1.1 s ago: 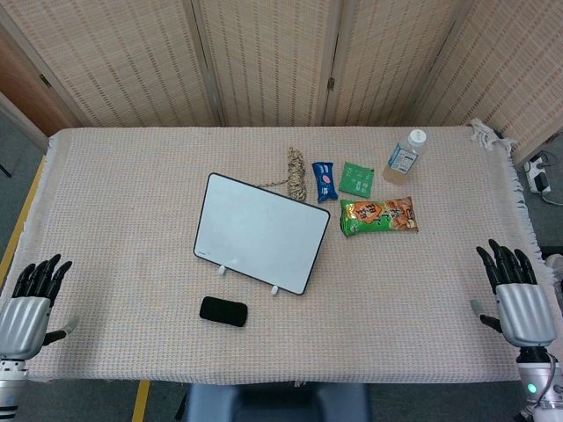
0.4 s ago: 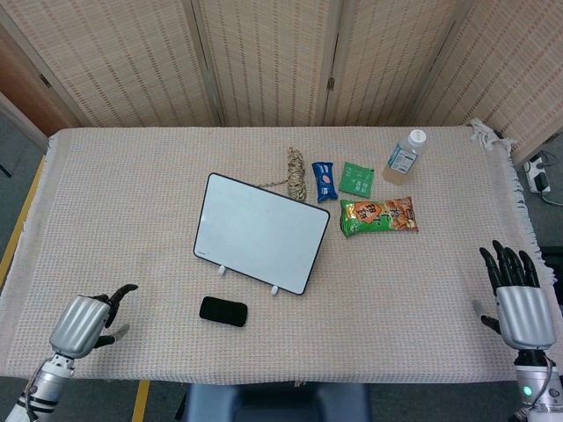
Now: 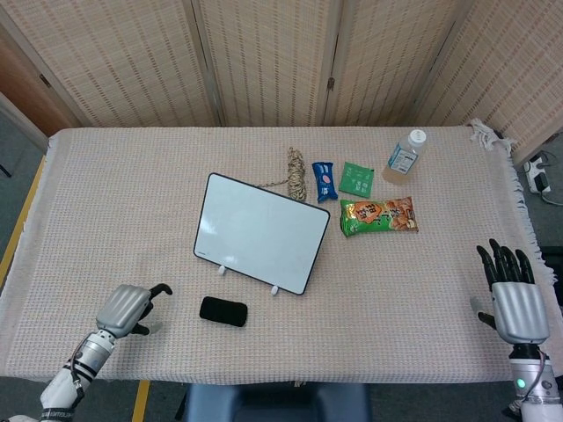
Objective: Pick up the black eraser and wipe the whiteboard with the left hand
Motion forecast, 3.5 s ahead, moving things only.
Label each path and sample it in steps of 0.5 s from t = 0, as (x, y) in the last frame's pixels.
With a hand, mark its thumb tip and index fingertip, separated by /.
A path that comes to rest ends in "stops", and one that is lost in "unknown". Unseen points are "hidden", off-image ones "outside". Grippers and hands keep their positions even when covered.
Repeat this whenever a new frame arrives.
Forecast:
black eraser: (223, 311) (223, 311) (223, 311) (226, 300) (238, 266) (255, 232) (267, 233) (267, 230)
left robot hand: (160, 325)/(170, 293) (193, 327)/(208, 291) (205, 323)/(217, 295) (210, 312)/(219, 285) (222, 279)/(229, 252) (238, 245)/(244, 220) (250, 246)/(256, 218) (251, 245)/(256, 202)
right robot hand: (473, 299)/(479, 247) (476, 296)/(483, 244) (478, 295)/(486, 244) (479, 295)/(486, 243) (481, 294)/(491, 241) (485, 292)/(497, 239) (489, 291)/(501, 238) (490, 291)/(503, 238)

